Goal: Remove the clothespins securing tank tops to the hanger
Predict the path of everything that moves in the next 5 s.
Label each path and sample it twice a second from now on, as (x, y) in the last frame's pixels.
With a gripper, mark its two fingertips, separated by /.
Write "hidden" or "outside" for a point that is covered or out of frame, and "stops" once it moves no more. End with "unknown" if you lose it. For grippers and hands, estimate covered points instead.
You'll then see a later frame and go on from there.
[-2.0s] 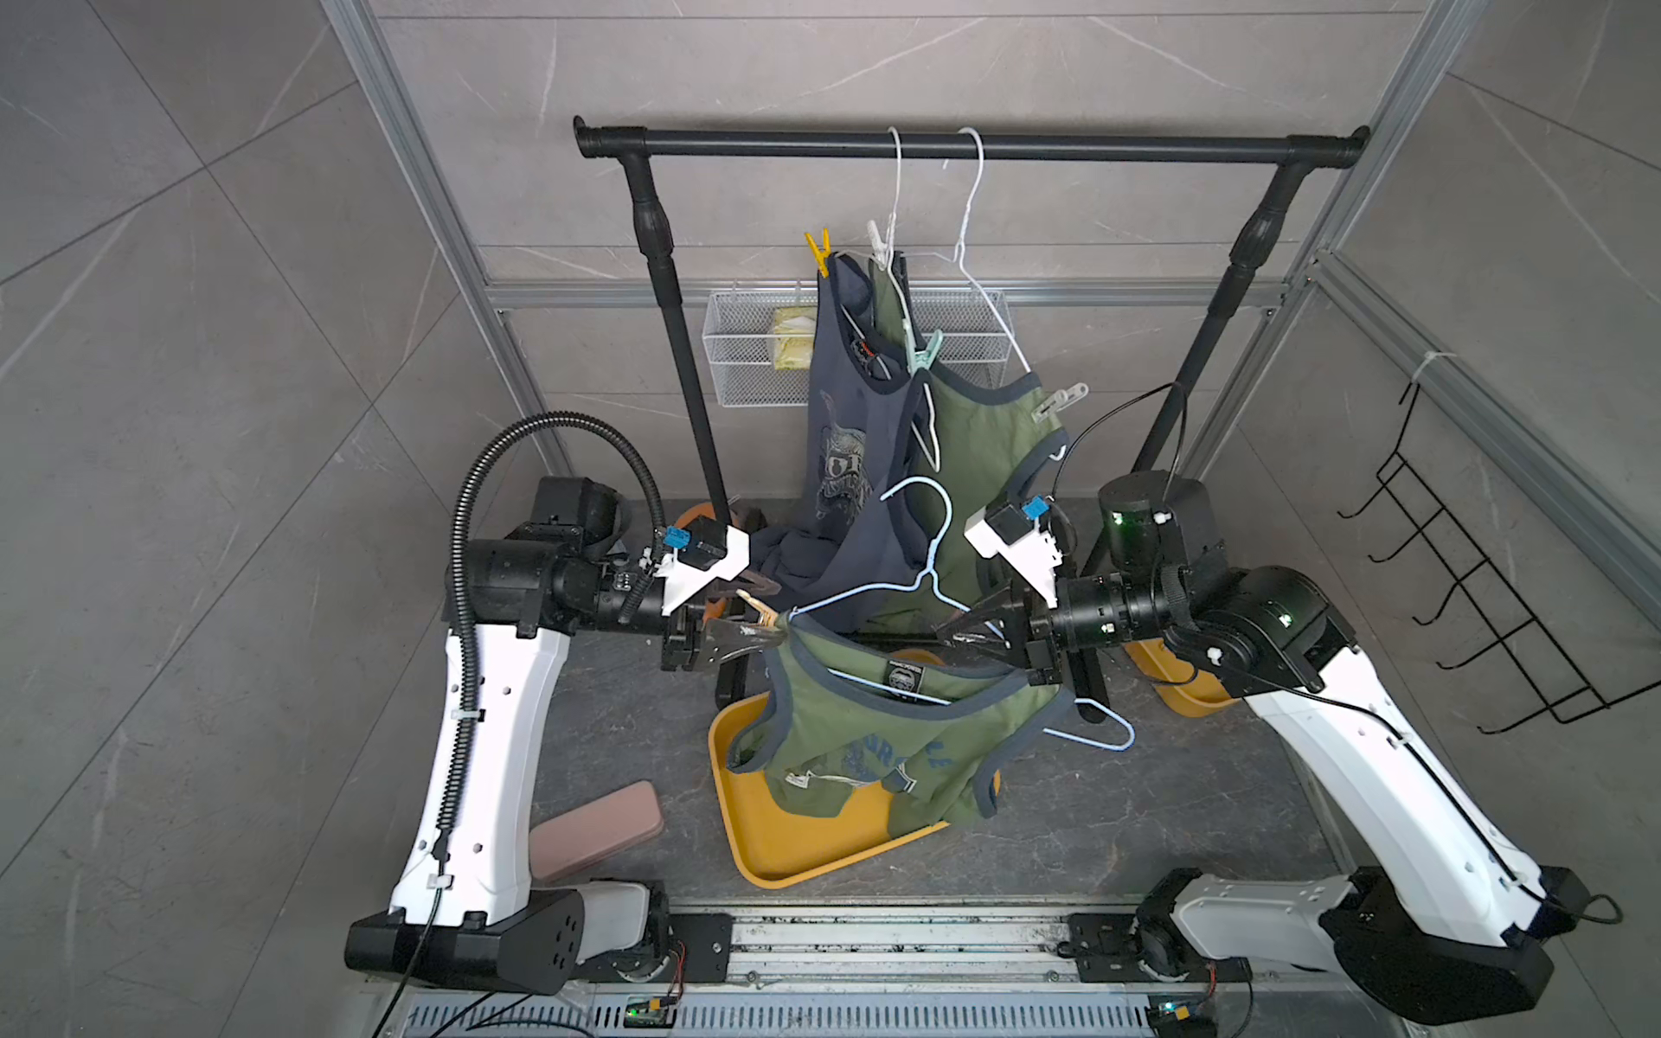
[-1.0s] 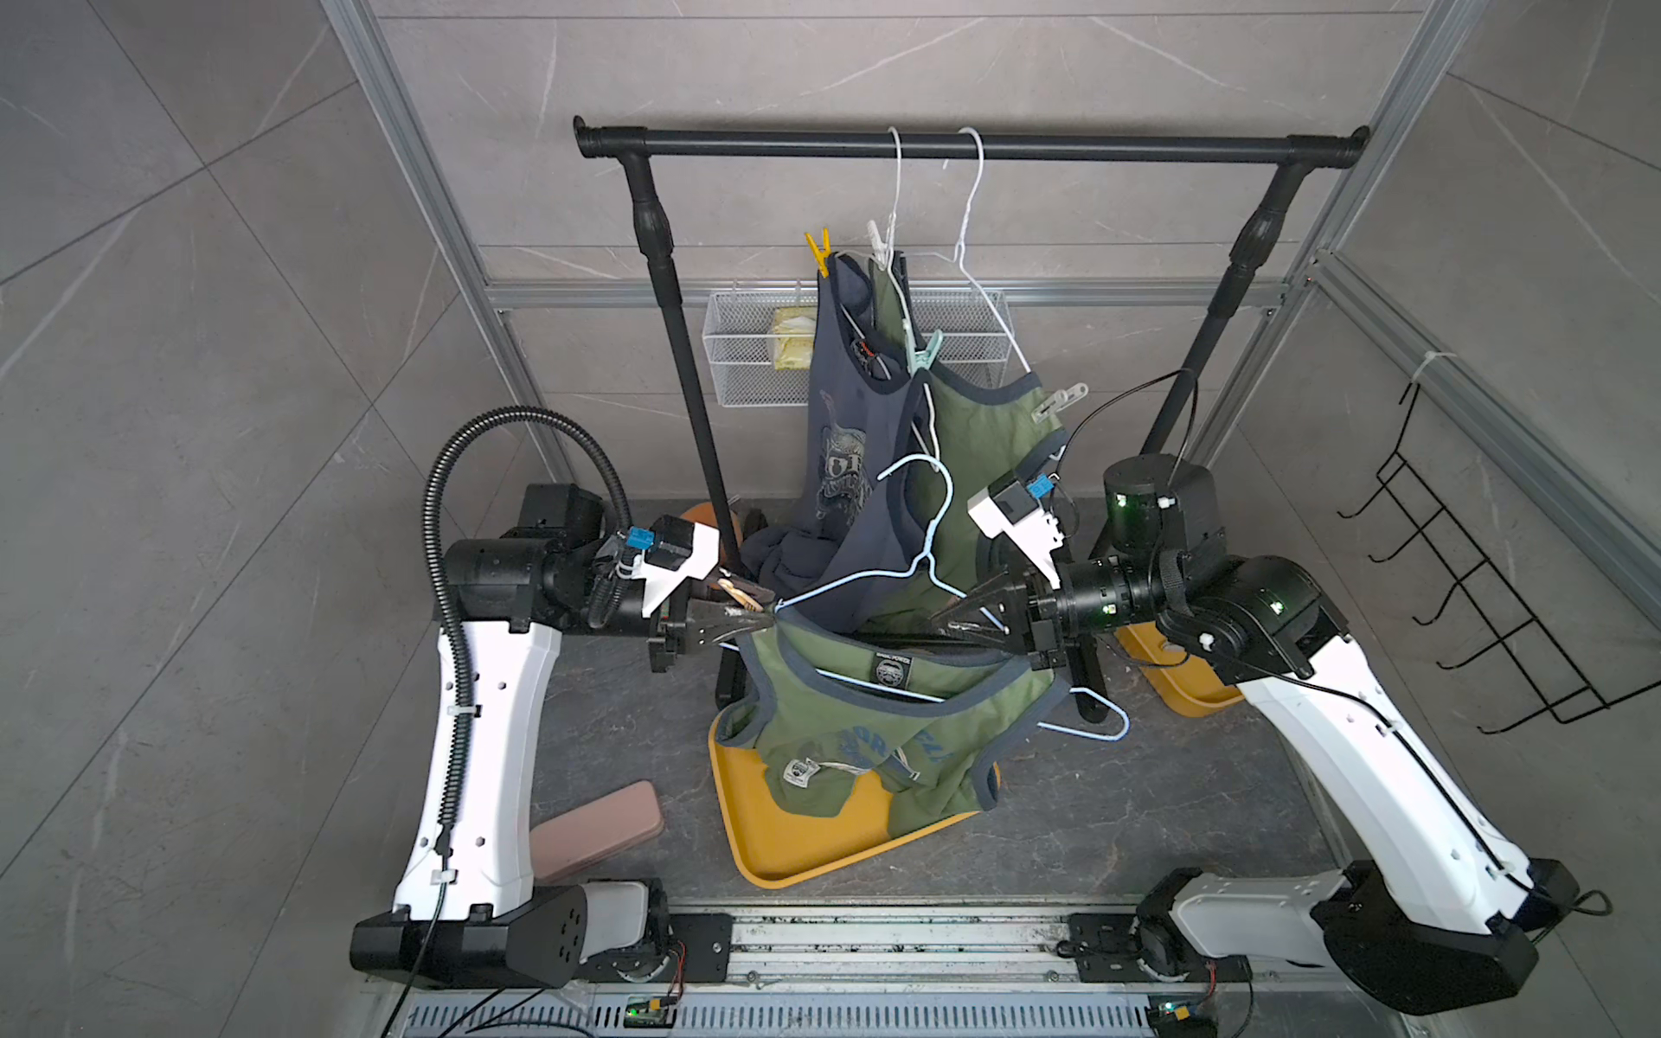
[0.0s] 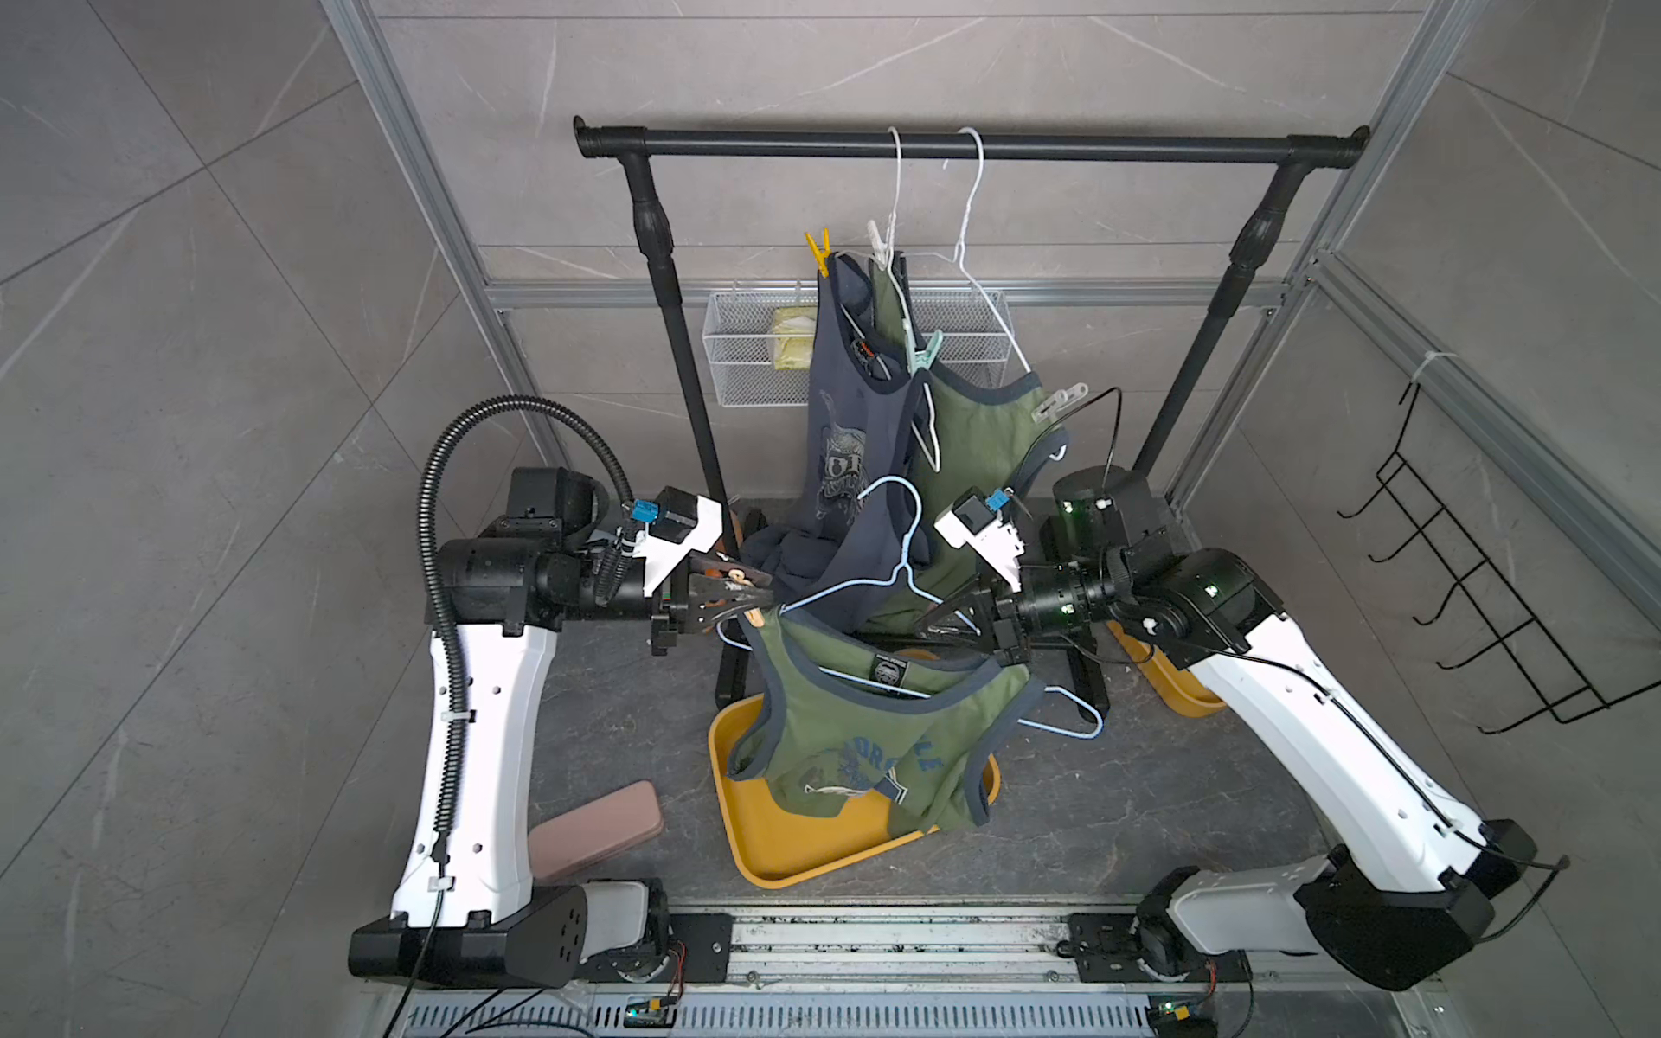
green printed tank top: (877, 727) (863, 753) stops
light blue wire hanger: (911, 633) (879, 689) (865, 714) stops
peach clothespin: (745, 605) (738, 608) (744, 610) (750, 605) (764, 607) (778, 609) (779, 608) (780, 605) (797, 615) (974, 626) hidden
robot's left gripper: (769, 583)/(770, 596) (757, 586)/(760, 599) (760, 581)/(764, 591) (765, 575)/(768, 583) (781, 568)/(782, 575) (797, 584)/(797, 591) (801, 592)/(801, 599) (802, 584)/(800, 616) (795, 561)/(800, 607) (764, 540)/(794, 581) (771, 586)/(796, 627)
robot's right gripper: (916, 628)/(916, 628) (870, 685)/(870, 684) (860, 725)/(874, 711) (857, 692)/(874, 673) (824, 668)/(836, 634) (767, 658)/(779, 626) (761, 645)/(769, 630) (763, 639)/(767, 633) (782, 653)/(786, 646) (954, 671)/(961, 668) (1091, 645)/(1099, 648)

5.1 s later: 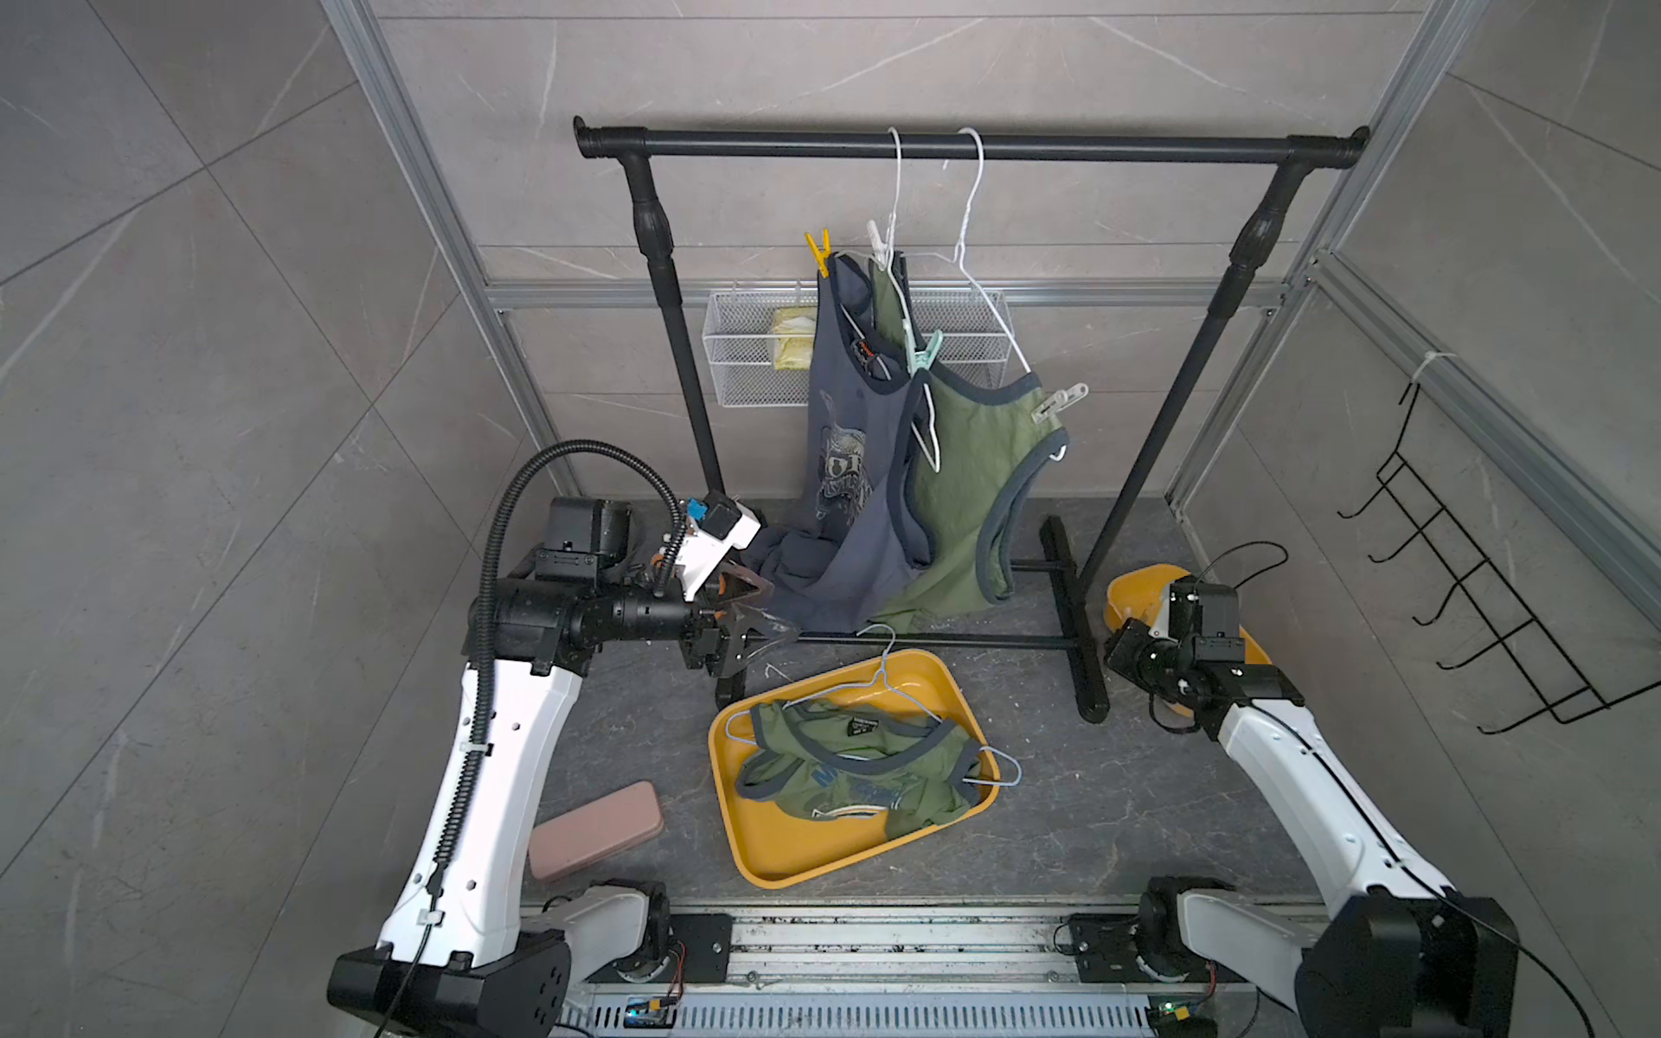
light blue wire hanger: (872, 721) (872, 721) (872, 721) (872, 721) (872, 721) (872, 721) (872, 721) (867, 724) (881, 697) (895, 672) (904, 661)
robot's left gripper: (772, 590)/(796, 632) (778, 599)/(799, 639) (780, 608)/(799, 649) (780, 616)/(799, 656) (773, 617)/(792, 663) (767, 653)/(783, 711) (768, 663)/(784, 719) (767, 657)/(784, 705) (751, 631)/(774, 663) (749, 645)/(762, 666) (755, 651)/(768, 665)
robot's right gripper: (1107, 644)/(1115, 649) (1142, 599)/(1148, 605) (1140, 617)/(1148, 624) (1140, 613)/(1154, 624) (1037, 613)/(1051, 614) (909, 711)/(924, 702) (873, 692)/(890, 683) (878, 685)/(882, 683) (887, 649)/(891, 647) (922, 613)/(926, 611) (925, 607)/(929, 605)

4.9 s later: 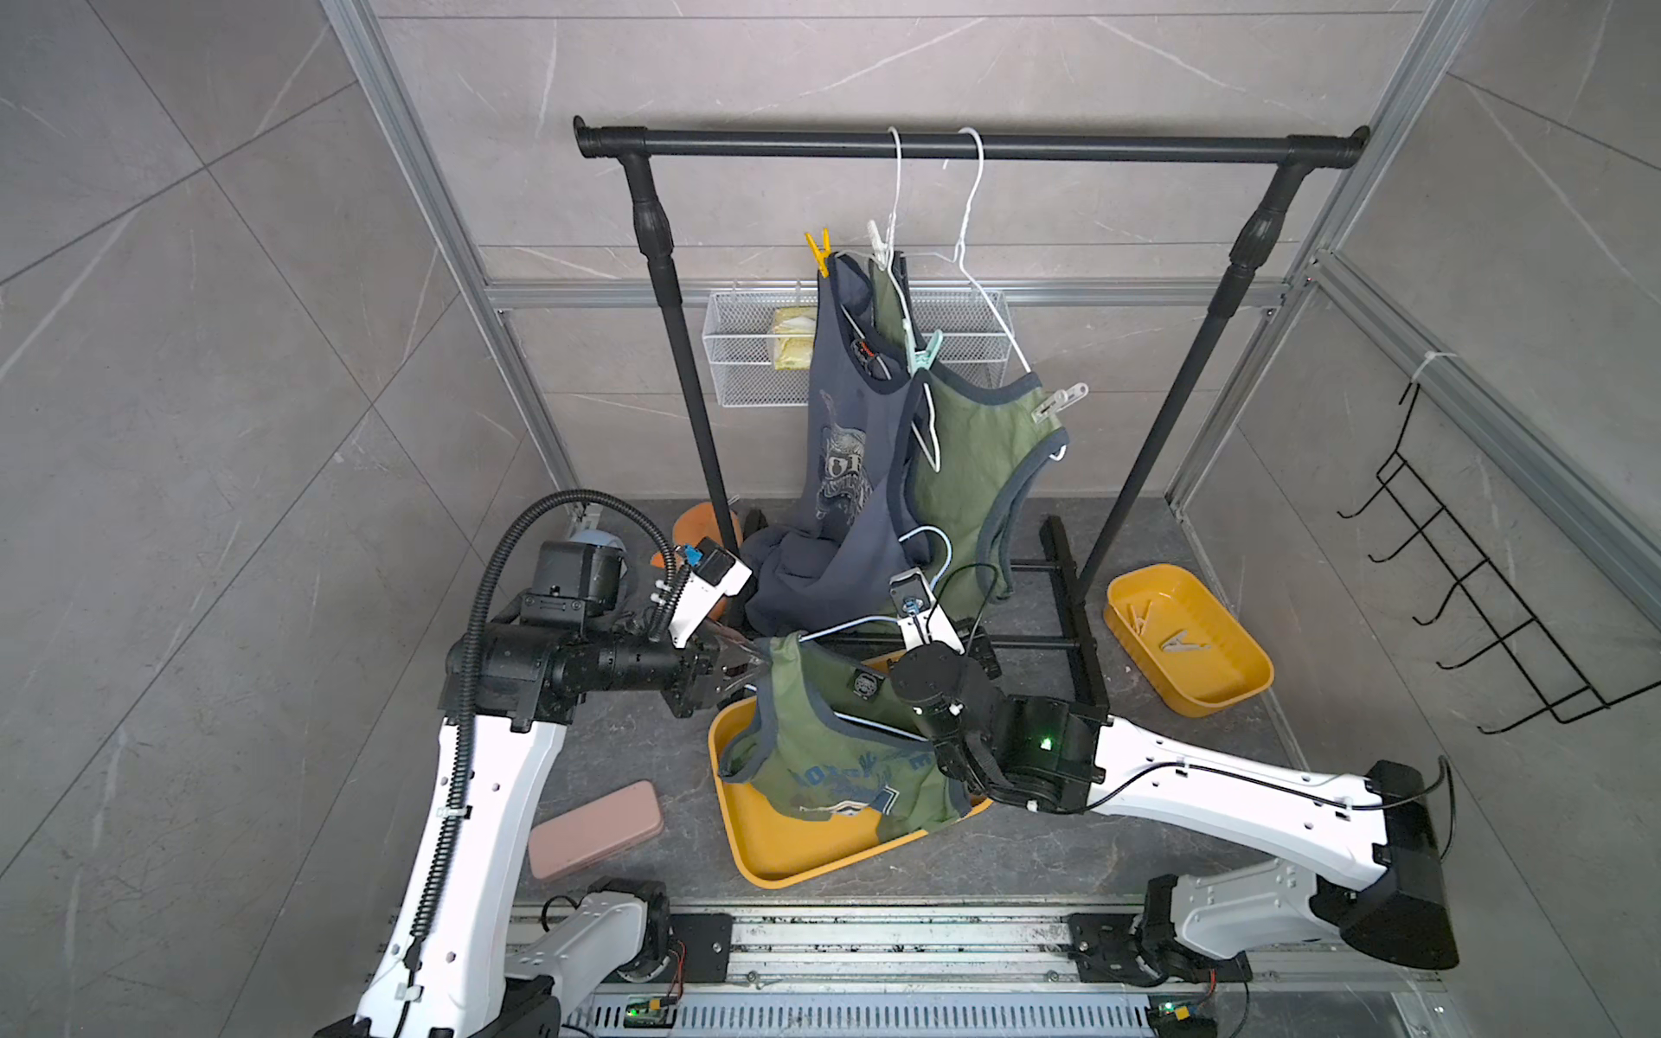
green printed tank top: (849, 742) (844, 740) (840, 740) (838, 738) (838, 734) (849, 745) (849, 752) (856, 758) (866, 765) stops
light blue wire hanger: (903, 662) (904, 659) (906, 664) (925, 671) (952, 667) (950, 631) (895, 644) (872, 639) (859, 628) (877, 619) (891, 613)
robot's left gripper: (756, 652)/(769, 667) (755, 656)/(768, 669) (764, 661)/(766, 663) (766, 648)/(768, 649) (764, 645)/(765, 647) (764, 673)/(766, 674) (771, 672)/(772, 673) (759, 659)/(782, 681) (706, 628)/(756, 662) (659, 570)/(707, 615) (726, 513)/(760, 573)
robot's right gripper: (925, 606)/(929, 605) (928, 604)/(932, 603) (918, 607)/(922, 606) (979, 631)/(983, 630) (1001, 623)/(1004, 623) (1021, 586)/(1024, 586) (965, 580)/(968, 580) (877, 574)/(880, 573) (876, 570)/(879, 569) (934, 556)/(936, 555) (927, 541)/(930, 539)

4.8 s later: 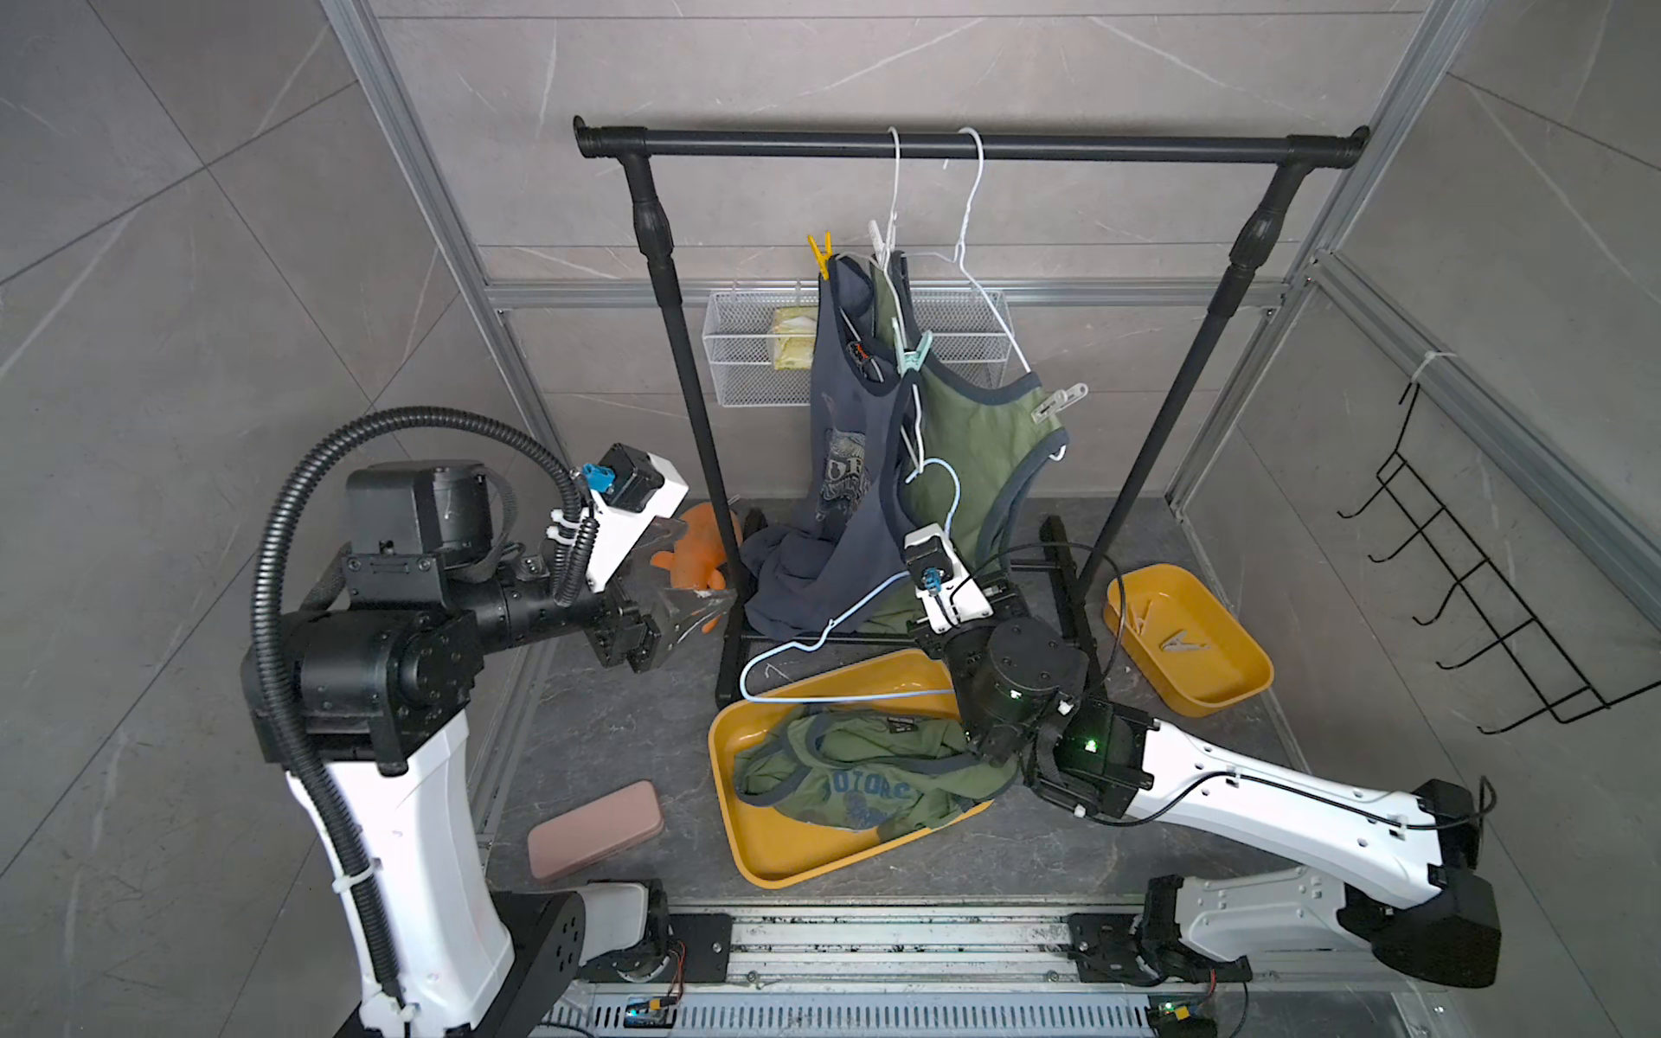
light blue wire hanger: (895, 618) (885, 607) (892, 608) (899, 610) (899, 626) (899, 646) (907, 655) (907, 666) (903, 664) (914, 649) (983, 567)
robot's left gripper: (687, 528)/(732, 591) (821, 549)/(839, 615) (822, 606)/(834, 654) (825, 646)/(826, 650) (806, 653)/(807, 657) (787, 667)/(787, 671) (783, 664)/(783, 668) (781, 677)/(781, 681) (779, 683)/(779, 688) (788, 638)/(791, 690) (709, 555)/(747, 669)
robot's right gripper: (946, 543)/(949, 542) (942, 523)/(945, 522) (960, 518)/(963, 517) (960, 529)/(963, 527) (938, 563)/(968, 544) (970, 652)/(1017, 595) (1045, 720)/(1087, 659) (1005, 700)/(1047, 642) (1023, 679)/(1036, 660) (1026, 688)/(1027, 687) (1067, 671)/(1067, 671)

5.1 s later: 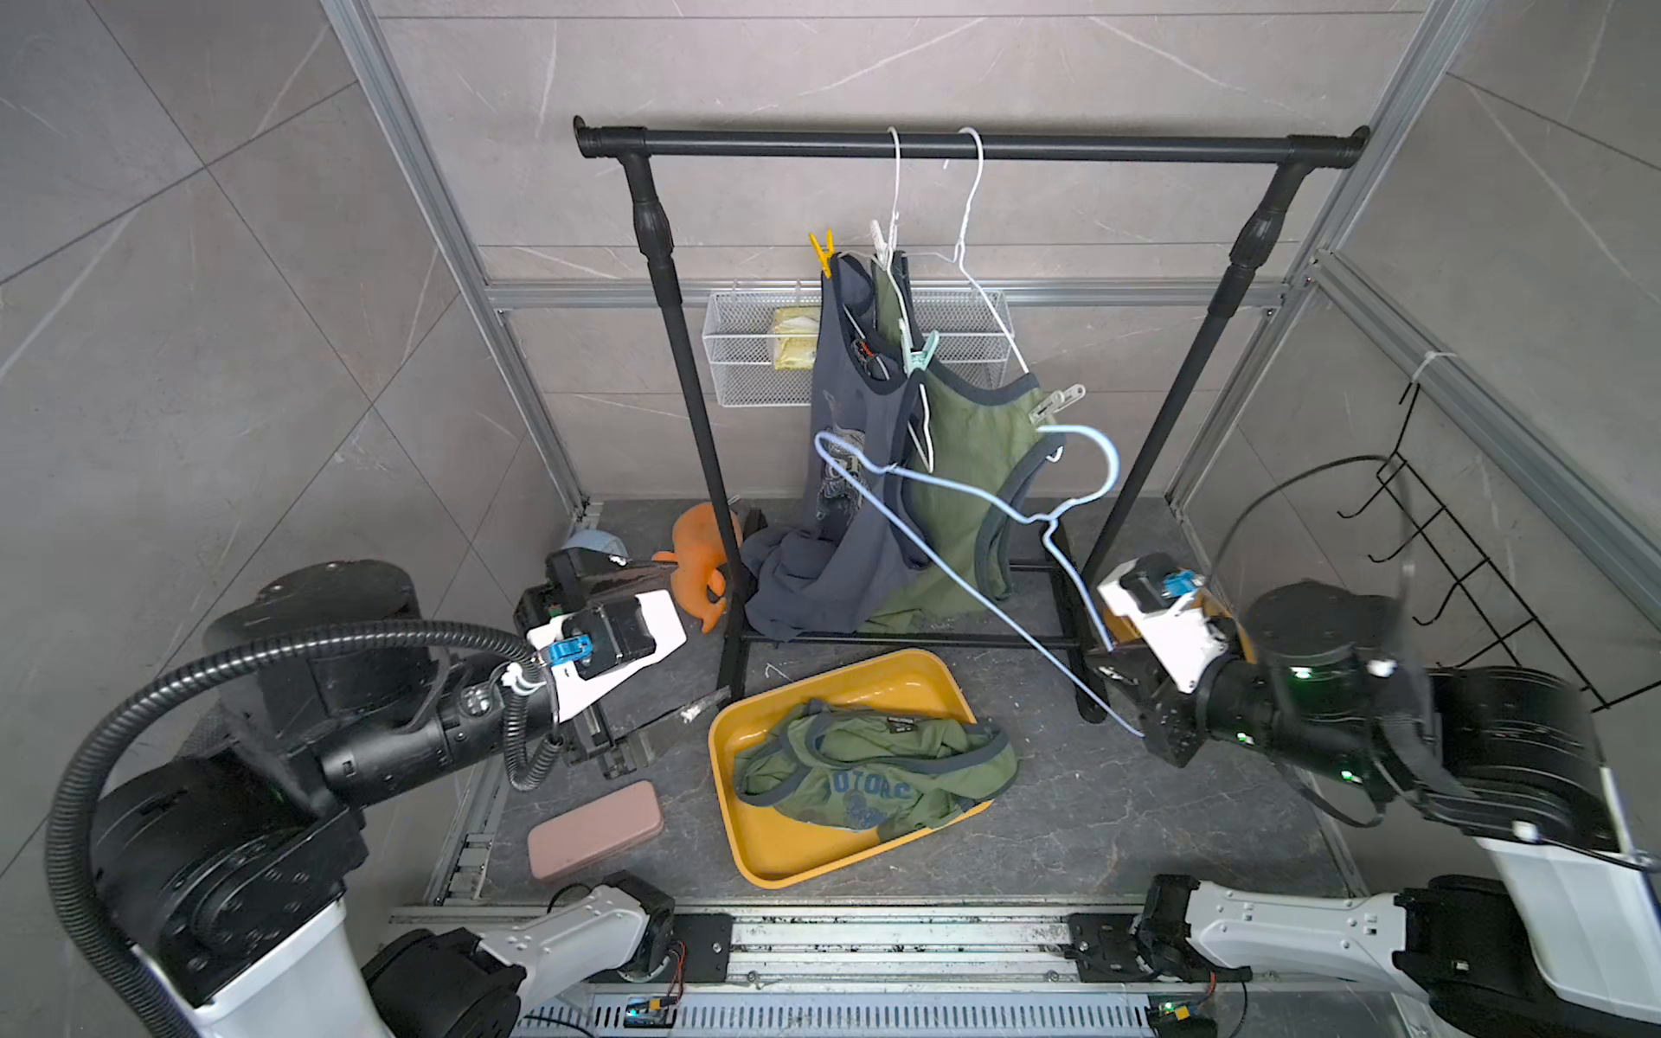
light blue wire hanger: (999, 548) (1194, 376) (1235, 391) (1202, 379) (1153, 356) (1133, 306) (1141, 267) (1158, 280) (1184, 304) (1181, 322) (1194, 309)
robot's left gripper: (687, 561)/(733, 676) (739, 592)/(773, 686) (764, 601)/(793, 690) (783, 615)/(807, 700) (795, 617)/(817, 700) (809, 611)/(830, 687) (819, 606)/(839, 678) (819, 607)/(838, 679) (820, 608)/(838, 683) (807, 629)/(819, 715) (808, 634)/(819, 721)
robot's right gripper: (1090, 658)/(1091, 657) (1187, 558)/(1188, 558) (1251, 519)/(1252, 519) (1177, 553)/(1178, 553) (1155, 495)/(1156, 495) (1125, 414)/(1126, 414) (1133, 346)/(1134, 346) (1120, 375)/(1135, 375) (1143, 387)/(1196, 388) (1174, 441)/(1212, 430) (1063, 464)/(1088, 452)

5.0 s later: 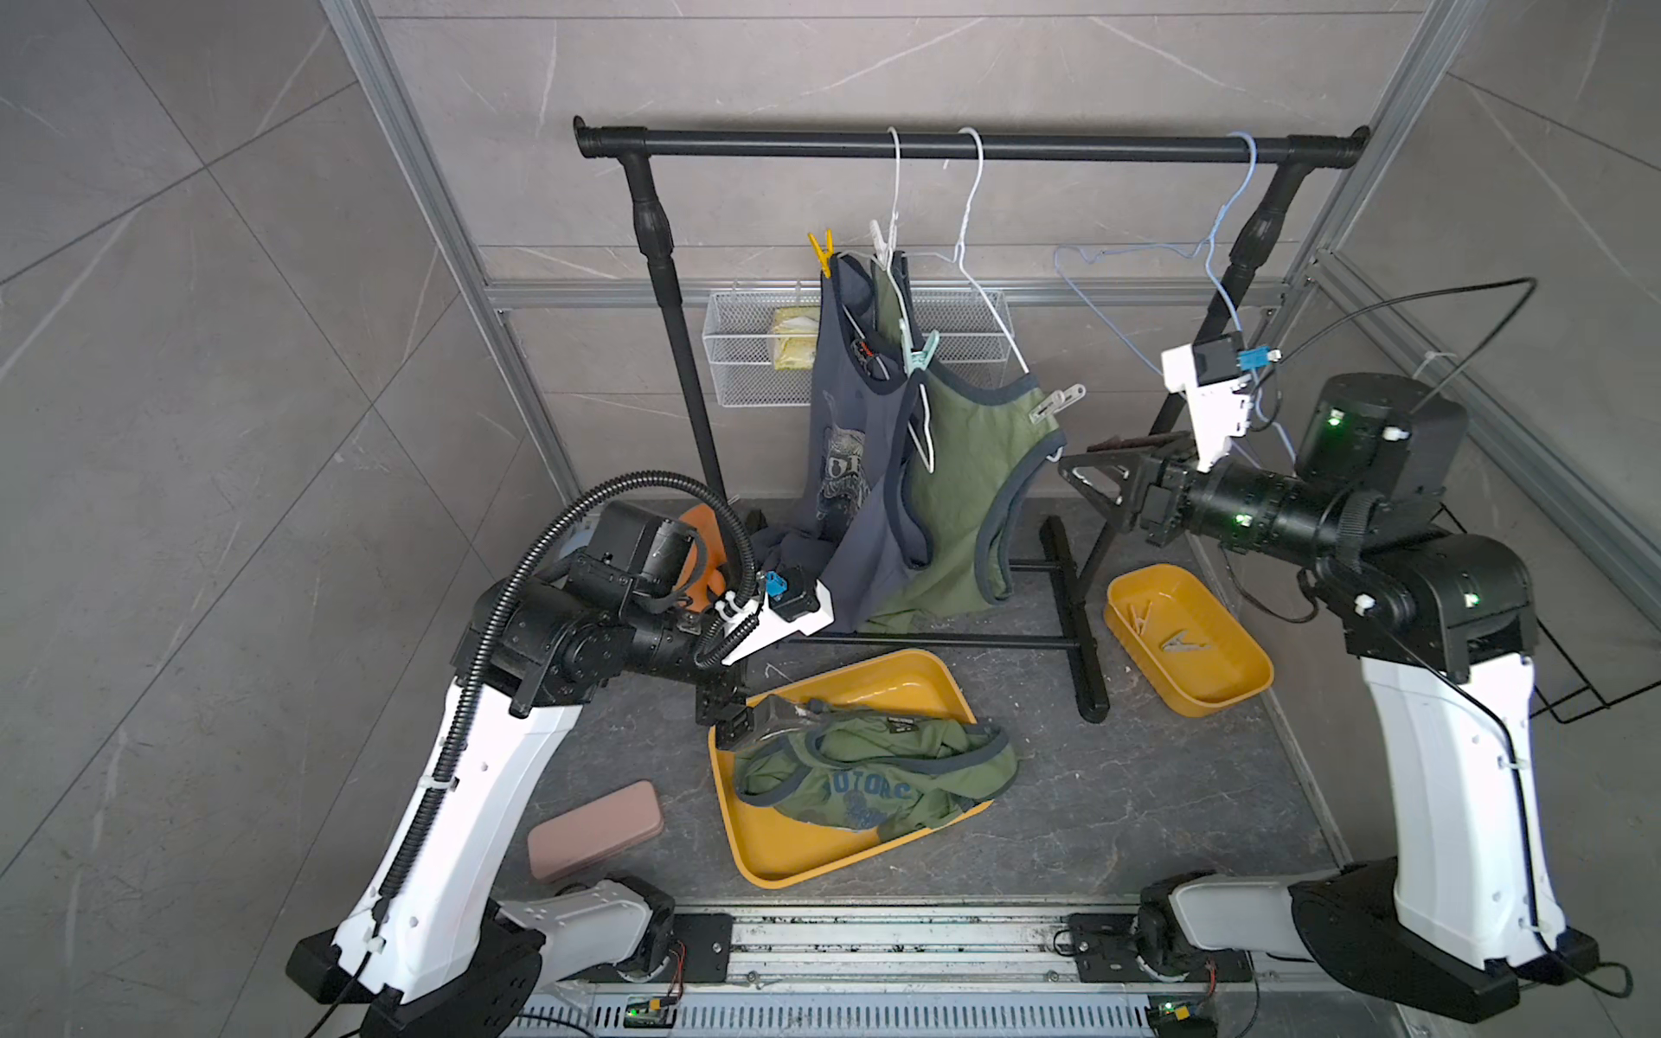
plain green tank top: (963, 472) (963, 472) (963, 472) (961, 472) (957, 466) (971, 447) (1001, 438) (1032, 463) (1069, 480) (1131, 466) (1201, 467)
white wire hanger: (971, 311) (971, 311) (971, 311) (969, 311) (966, 300) (1002, 260) (1056, 238) (1089, 270) (1144, 286) (1273, 257) (1430, 255)
white clothespin: (885, 244) (885, 244) (884, 244) (879, 244) (874, 234) (909, 188) (950, 155) (972, 187) (1009, 187) (1099, 95) (1198, 34)
grey clothespin: (1059, 400) (1059, 400) (1057, 401) (1056, 401) (1062, 392) (1097, 373) (1161, 382) (1211, 421) (1295, 460) (1463, 498) (1594, 558)
robot's left gripper: (808, 634)/(819, 721) (809, 637)/(819, 723) (811, 639)/(819, 725) (812, 638)/(821, 724) (815, 640)/(822, 725) (816, 640)/(823, 725) (816, 640)/(823, 725) (818, 641)/(824, 727) (817, 641)/(823, 727) (814, 644)/(820, 732) (803, 659)/(803, 754)
robot's right gripper: (1063, 464)/(1088, 452) (1031, 461)/(1063, 451) (1013, 445)/(1039, 437) (1007, 432)/(1014, 430) (1012, 418)/(1013, 418) (1042, 391)/(1044, 391) (1095, 395)/(1097, 394) (1144, 434)/(1146, 433) (1181, 474)/(1183, 473) (1314, 480)/(1316, 478) (1424, 533)/(1426, 531)

